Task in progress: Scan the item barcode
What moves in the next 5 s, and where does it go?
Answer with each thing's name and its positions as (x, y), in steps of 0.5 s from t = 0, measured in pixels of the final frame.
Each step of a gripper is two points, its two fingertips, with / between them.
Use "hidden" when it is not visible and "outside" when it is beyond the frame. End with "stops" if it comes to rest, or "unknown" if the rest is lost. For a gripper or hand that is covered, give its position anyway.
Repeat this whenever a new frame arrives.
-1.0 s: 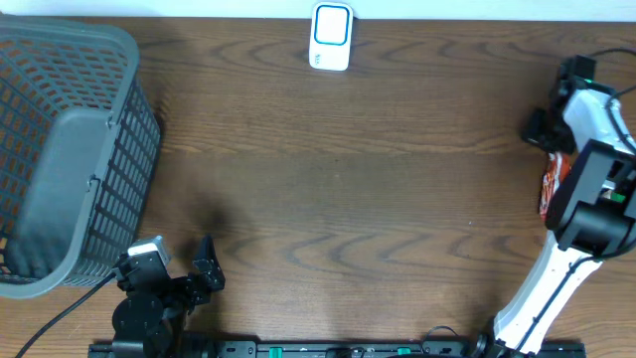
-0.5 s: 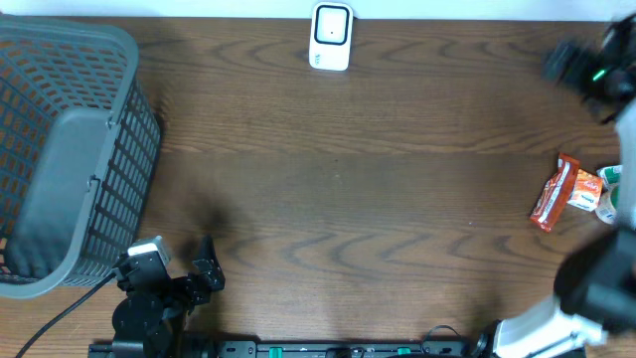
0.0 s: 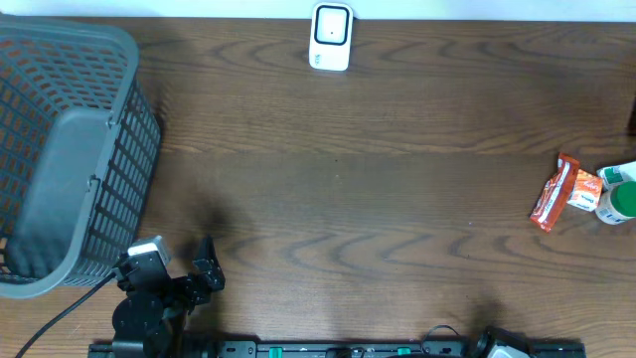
robot's right gripper: outside (554, 273)/outside outside outside outside (522, 310)/outside (492, 190)/(553, 185) (473, 194)/(523, 201) (479, 195)/(528, 206) stops

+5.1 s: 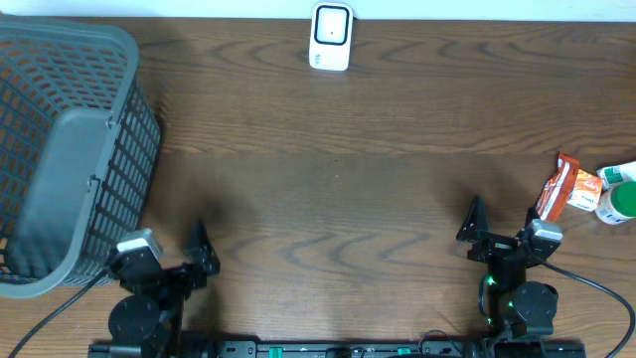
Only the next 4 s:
robot's left gripper: (147, 231)/(198, 218) (158, 199)/(210, 194) (167, 204)/(220, 203) stops

